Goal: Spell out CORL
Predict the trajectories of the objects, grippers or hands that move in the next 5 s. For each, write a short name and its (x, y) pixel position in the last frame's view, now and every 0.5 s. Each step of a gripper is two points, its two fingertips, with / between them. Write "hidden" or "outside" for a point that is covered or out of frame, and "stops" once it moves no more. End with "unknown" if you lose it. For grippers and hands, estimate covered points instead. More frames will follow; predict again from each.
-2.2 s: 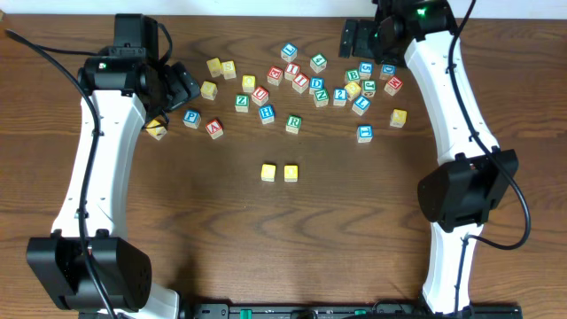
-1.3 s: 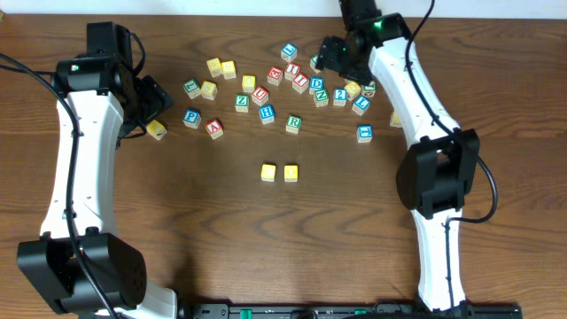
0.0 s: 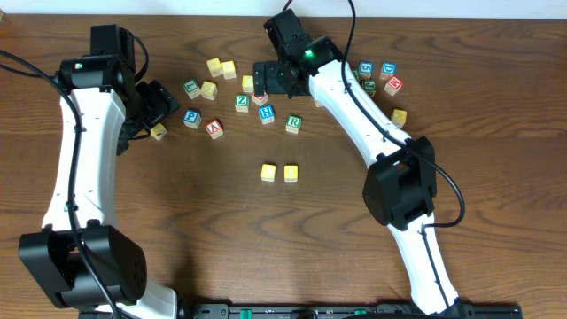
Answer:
green letter R block: (293, 124) (293, 124) (293, 124) (293, 124) (293, 124) (293, 124) (294, 125) (300, 128) (314, 143) (316, 173) (314, 172)
robot's left gripper: (128, 142)/(166, 113) (136, 140)/(175, 113) (170, 125)/(212, 106) (167, 132)/(206, 109) (128, 143)/(165, 117) (114, 149)/(151, 122) stops
robot's right gripper: (259, 85)/(299, 86) (274, 73)/(313, 73) (339, 52)/(381, 59) (291, 106)/(322, 110) (283, 121)/(309, 125) (283, 125)/(310, 130) (287, 122)/(308, 126) (293, 123)/(303, 125) (317, 143)/(326, 143) (312, 175)/(321, 175) (307, 172)/(320, 173)

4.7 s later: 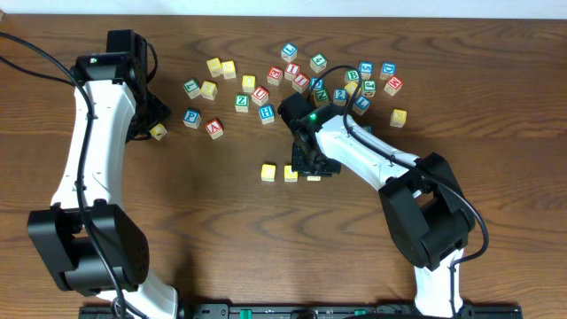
robot's right gripper: (308, 171)/(319, 172) (308, 173)/(319, 174) (303, 174)/(323, 175) (302, 153)/(326, 156) (341, 75)/(380, 89) (403, 80)/(440, 100) (386, 56)/(422, 75) (353, 41)/(392, 55) (320, 52)/(359, 62) (299, 52)/(338, 60) (348, 29)/(385, 43)

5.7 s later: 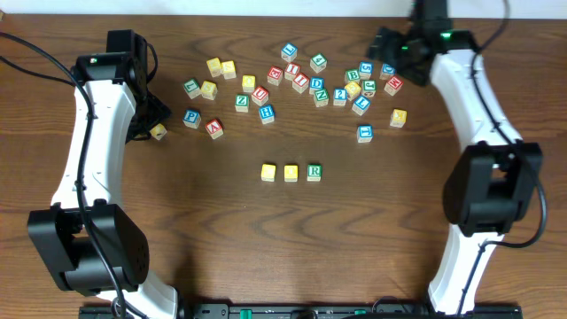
robot's left gripper: (111, 151)/(148, 123) (121, 148)/(156, 119) (143, 138)/(177, 109) (146, 135)/(183, 108) (151, 132)/(189, 110) (152, 134)/(190, 112) (160, 105)/(197, 84) (140, 53)/(178, 36) (154, 74)/(189, 58) (174, 78)/(204, 64) (181, 92)/(210, 78)
robot's right gripper: (373, 50)/(407, 70) (418, 73)/(448, 101) (417, 73)/(448, 101) (387, 69)/(418, 93) (376, 63)/(412, 80) (412, 59)/(445, 83) stops

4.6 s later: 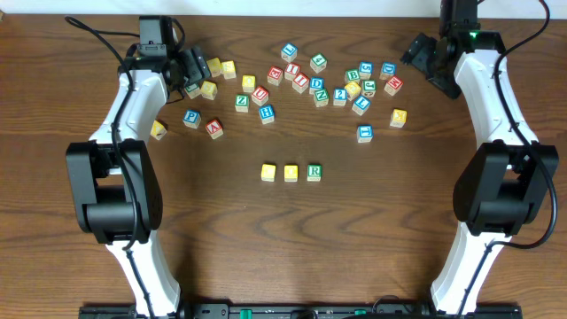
robot's left gripper: (172, 79)/(202, 66) (183, 92)/(212, 78) (182, 72)/(214, 58) (234, 86)/(267, 79) (167, 92)/(199, 77) (124, 121)/(151, 97) (125, 127)/(152, 103) stops
robot's right gripper: (411, 58)/(444, 83) (411, 58)/(444, 83) (411, 58)/(444, 83) (411, 58)/(444, 83) (411, 58)/(444, 83) (410, 58)/(443, 83) (358, 47)/(386, 68) (303, 78)/(333, 84) (312, 68)/(346, 73) (345, 59)/(384, 69) (366, 74)/(405, 81)

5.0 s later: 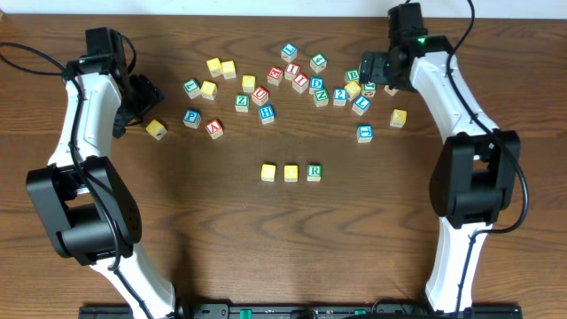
robot's right gripper: (366, 74)/(405, 81) (372, 79)/(406, 87) (354, 85)/(366, 88) (348, 110)/(364, 112) (351, 103)/(372, 107) (343, 91)/(382, 99) (298, 110)/(338, 110) (295, 116)/(336, 114) (303, 116)/(343, 113) (327, 116)/(350, 115) (391, 107)/(422, 113)

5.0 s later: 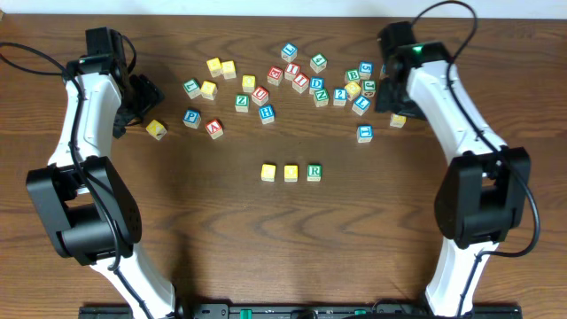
robot's right gripper: (391, 107)/(422, 113) (408, 99)/(433, 106) (404, 73)/(429, 81) (382, 75)/(409, 83) (363, 73)/(389, 82) (349, 74)/(373, 83) (350, 78)/(375, 86) (351, 82)/(376, 90) stops

